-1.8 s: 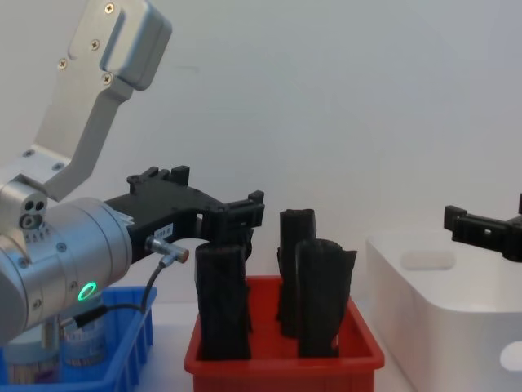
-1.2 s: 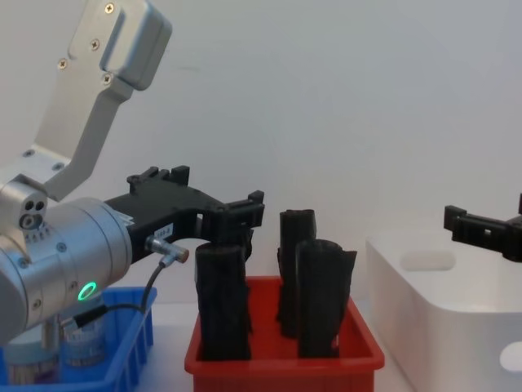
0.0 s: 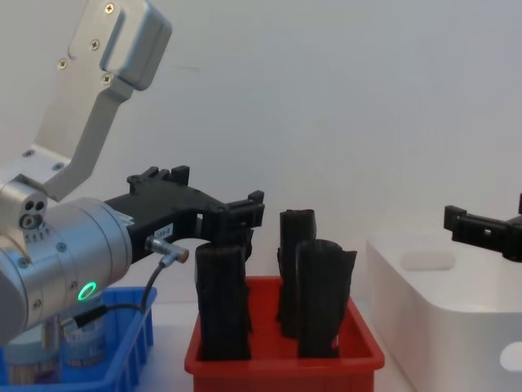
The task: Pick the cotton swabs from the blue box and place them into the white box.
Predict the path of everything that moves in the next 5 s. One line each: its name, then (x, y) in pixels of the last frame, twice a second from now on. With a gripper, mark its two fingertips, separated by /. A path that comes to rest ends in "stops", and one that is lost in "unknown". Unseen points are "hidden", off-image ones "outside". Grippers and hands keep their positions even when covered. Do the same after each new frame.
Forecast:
black roll of garbage bags: (321, 312) (321, 312) (321, 312) (321, 312) (321, 312) (321, 312) (321, 312) (321, 312) (321, 312) (321, 312) (321, 299)
right gripper: (450, 216)/(520, 203) (450, 216)/(520, 203) (450, 216)/(520, 203) (450, 216)/(520, 203) (434, 219)/(506, 204) (395, 237)/(463, 220) (354, 260)/(420, 242) (319, 279)/(386, 259) (292, 290)/(359, 270) (278, 295)/(341, 275) (279, 280)/(335, 263)

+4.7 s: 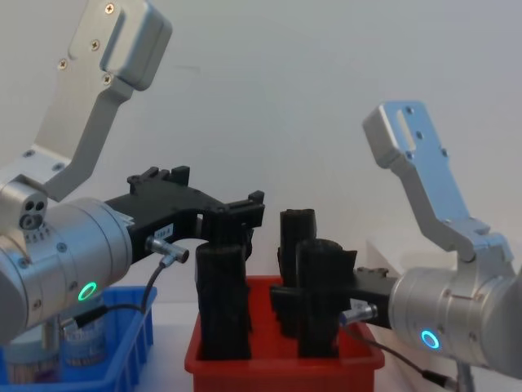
black roll of garbage bags: (321, 312) (320, 291) (319, 270) (357, 233) (422, 186) (478, 180) (490, 280) (496, 322) stops
left gripper: (183, 174)/(258, 198) (183, 174)/(258, 198) (183, 174)/(258, 198) (183, 174)/(258, 198) (183, 174)/(258, 198) (183, 174)/(258, 198) (183, 174)/(258, 198) (165, 170)/(241, 196) (82, 197)/(153, 220) (0, 224)/(66, 243) (0, 262)/(56, 280)
right gripper: (275, 296)/(336, 277) (282, 270)/(335, 254) (288, 245)/(333, 231) (330, 206)/(372, 196) (396, 159)/(438, 152) (450, 153)/(493, 148) (456, 191)/(506, 182) (449, 203)/(519, 192) (450, 205)/(520, 194) stops

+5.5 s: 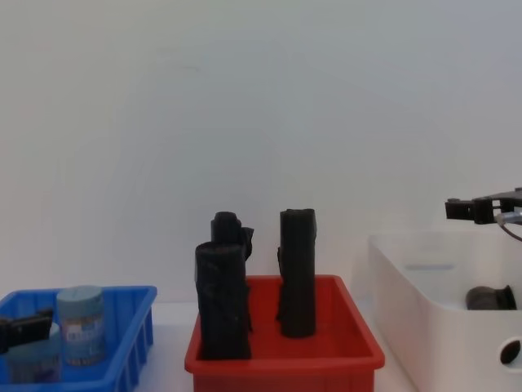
cotton swab jar with blue lid: (33, 363) (33, 363) (33, 363) (33, 363) (34, 363) (46, 343) (92, 263) (144, 177) (219, 80) (282, 36) (294, 39)
left gripper: (0, 300)/(47, 317) (0, 314)/(62, 332) (4, 323)/(70, 341) (16, 327)/(69, 341) (20, 329)/(67, 341) (30, 306)/(77, 319) (73, 224)/(119, 238) (122, 135)/(169, 152) (196, 33)/(243, 52) (263, 0)/(311, 7) (274, 0)/(323, 11)
right gripper: (451, 207)/(520, 196) (451, 207)/(520, 196) (451, 207)/(520, 196) (451, 207)/(520, 196) (451, 207)/(520, 196) (451, 207)/(520, 196) (430, 191)/(497, 178) (391, 171)/(455, 153) (325, 172)/(384, 146) (299, 194)/(353, 163) (303, 180)/(358, 148)

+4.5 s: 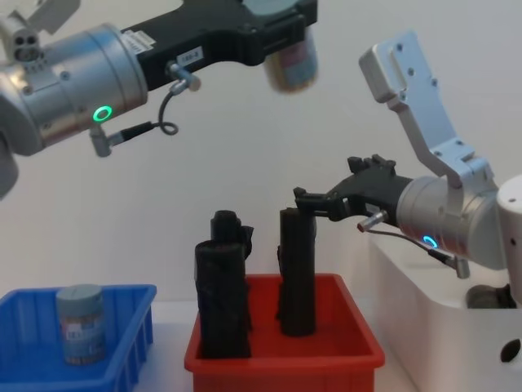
cotton swab jar with blue lid: (282, 36) (294, 39) (306, 42) (314, 56) (315, 73) (314, 87) (315, 94) (314, 101) (317, 100) (319, 98) (325, 97)
left gripper: (263, 0)/(311, 7) (274, 0)/(323, 11) (285, 0)/(334, 15) (293, 9)/(341, 26) (296, 27)/(343, 44) (295, 41)/(342, 58) (297, 49)/(344, 67) (296, 56)/(343, 74) (297, 58)/(343, 77) (295, 58)/(344, 78) (289, 60)/(348, 83)
right gripper: (299, 194)/(353, 163) (303, 180)/(358, 148) (307, 165)/(364, 132) (303, 147)/(362, 115) (298, 138)/(358, 104) (295, 140)/(355, 100) (293, 146)/(353, 99) (294, 145)/(353, 96) (300, 135)/(349, 99) (301, 132)/(349, 100) (308, 131)/(356, 100)

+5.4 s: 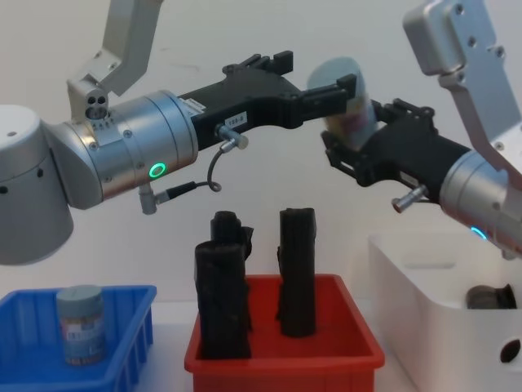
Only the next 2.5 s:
cotton swab jar with blue lid: (343, 105) (406, 131) (473, 167) (486, 170) hidden hidden
right gripper: (327, 138)/(373, 108) (387, 159)/(432, 134) (454, 194)/(500, 175) (465, 198)/(511, 183) (449, 184)/(509, 169) (439, 176)/(507, 160)

